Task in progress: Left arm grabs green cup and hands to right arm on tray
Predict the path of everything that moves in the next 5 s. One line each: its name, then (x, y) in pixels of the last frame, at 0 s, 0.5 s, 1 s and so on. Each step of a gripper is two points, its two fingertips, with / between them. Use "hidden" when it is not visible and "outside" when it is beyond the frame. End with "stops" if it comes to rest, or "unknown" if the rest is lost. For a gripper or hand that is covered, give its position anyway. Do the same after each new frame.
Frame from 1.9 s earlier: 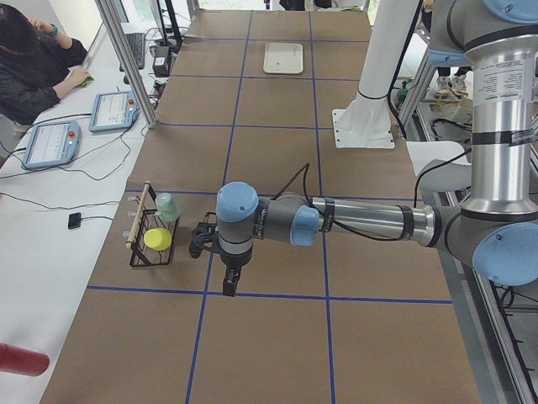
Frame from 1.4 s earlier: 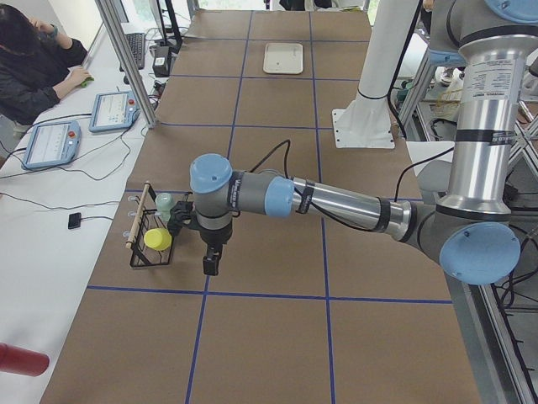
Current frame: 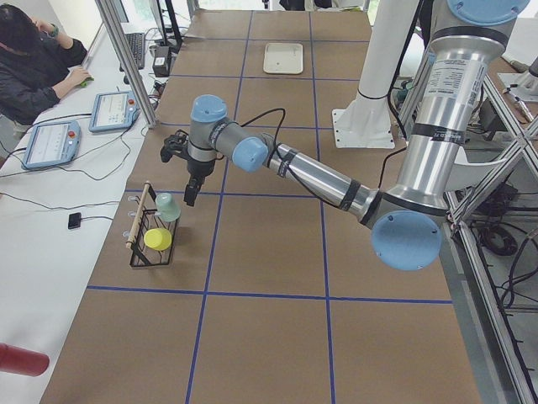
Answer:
robot's left gripper: (191, 205)/(201, 184) (184, 205)/(188, 184) (183, 200)/(185, 180) (173, 204)/(176, 185) (164, 206)/(167, 187) (163, 210)/(166, 191) stops

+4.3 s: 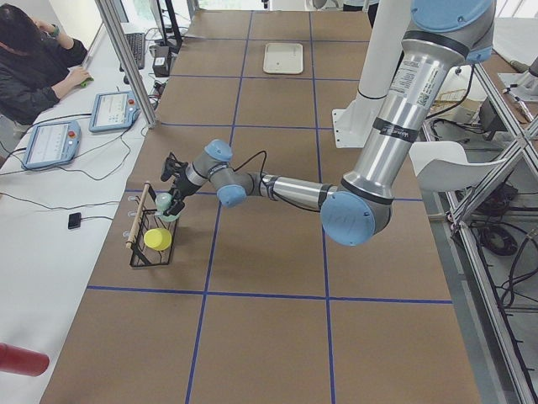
pale green cup: (167, 207) (167, 207) (167, 207) (166, 206) (162, 202) (158, 199) (155, 193) (152, 188) (147, 179) (147, 166) (156, 150)
robot's left gripper: (166, 214)/(169, 197) (164, 213)/(167, 195) (162, 213)/(165, 195) (161, 212)/(164, 197) (159, 211)/(161, 197) (152, 205)/(154, 191) (151, 198)/(154, 184) (146, 193)/(149, 179) (138, 187)/(142, 172) (136, 172)/(138, 157) (152, 158)/(151, 142)

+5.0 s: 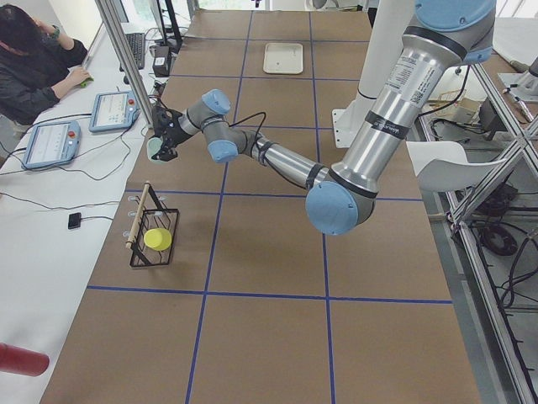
pale green cup: (156, 150) (175, 137) (192, 122) (207, 101) (222, 79) (233, 70) (245, 60) (252, 53) (257, 46) (260, 43) (262, 41)
robot's left gripper: (153, 158)/(151, 142) (172, 152)/(168, 136) (192, 133)/(187, 118) (209, 112)/(203, 97) (223, 89)/(215, 74) (240, 76)/(231, 61) (253, 69)/(244, 55) (257, 60)/(245, 48) (258, 57)/(245, 46) (259, 55)/(247, 44) (265, 55)/(253, 44)
robot's right gripper: (257, 11)/(254, 5) (241, 13)/(239, 8) (230, 22)/(232, 22) (231, 28)/(232, 32) (239, 30)/(239, 38) (248, 30)/(244, 41) (256, 33)/(250, 47) stops

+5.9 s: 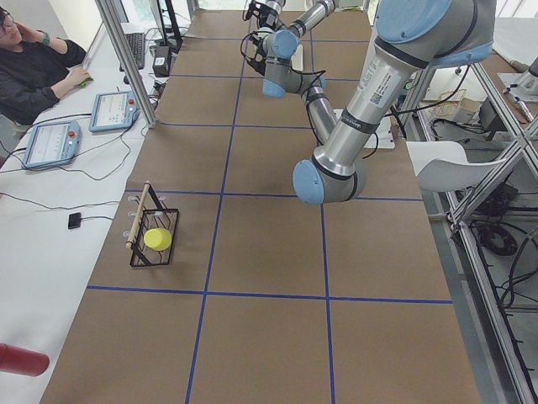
pale green cup: (266, 39) (266, 39) (266, 39) (266, 40) (266, 40) (266, 40) (265, 41) (264, 42) (263, 43) (259, 45) (253, 48)
robot's right gripper: (260, 35)/(254, 49) (260, 38)/(255, 49) (260, 39)/(255, 49) (259, 41)/(256, 49) (259, 42)/(256, 48) (258, 43)/(256, 48) (258, 44)/(256, 48) (258, 46)/(257, 47) (257, 46)/(257, 47) (256, 46)/(256, 47) (251, 48)/(251, 49)

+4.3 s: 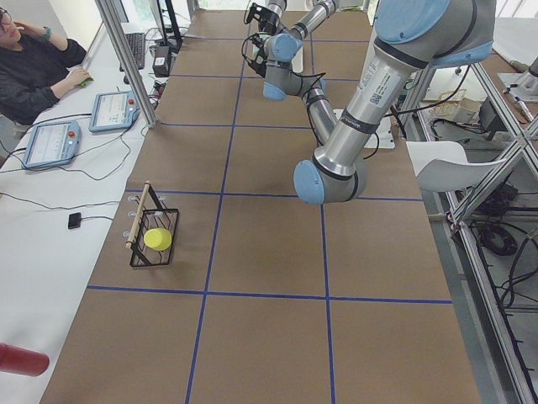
pale green cup: (261, 44) (255, 47) (248, 49) (239, 48) (229, 48) (231, 45) (248, 39) (261, 36) (270, 40) (278, 44) (282, 47)
robot's left gripper: (271, 56)/(254, 42) (270, 56)/(253, 41) (269, 57)/(253, 42) (264, 65)/(252, 45) (247, 77)/(242, 55) (231, 87)/(230, 65) (218, 101)/(219, 82) (214, 128)/(217, 111) (214, 147)/(218, 129) stops
robot's right gripper: (257, 46)/(257, 47) (254, 47)/(253, 48) (242, 47)/(242, 48) (227, 48)/(227, 48) (222, 47)/(222, 47) (224, 42)/(224, 42) (240, 37)/(240, 36) (262, 31)/(262, 31) (272, 37)/(271, 37) (277, 43)/(277, 42) (279, 45)/(278, 45)

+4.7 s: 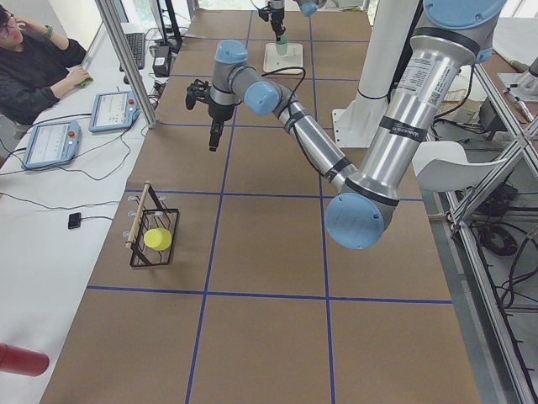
robot's left gripper: (213, 151)/(217, 132) (213, 151)/(217, 133) (214, 155)/(218, 136) (214, 158)/(218, 139) (209, 177)/(216, 158) (210, 222)/(223, 202) (223, 252)/(238, 229) (236, 269)/(248, 244) (250, 289)/(258, 260) (259, 301)/(263, 269) (259, 301)/(263, 269)
robot's right gripper: (278, 44)/(278, 44) (279, 46)/(278, 46) (281, 48)/(278, 46) (279, 39)/(272, 35) (275, 27)/(269, 22) (272, 12)/(267, 6) (273, 4)/outside (276, 6)/(273, 0) stops

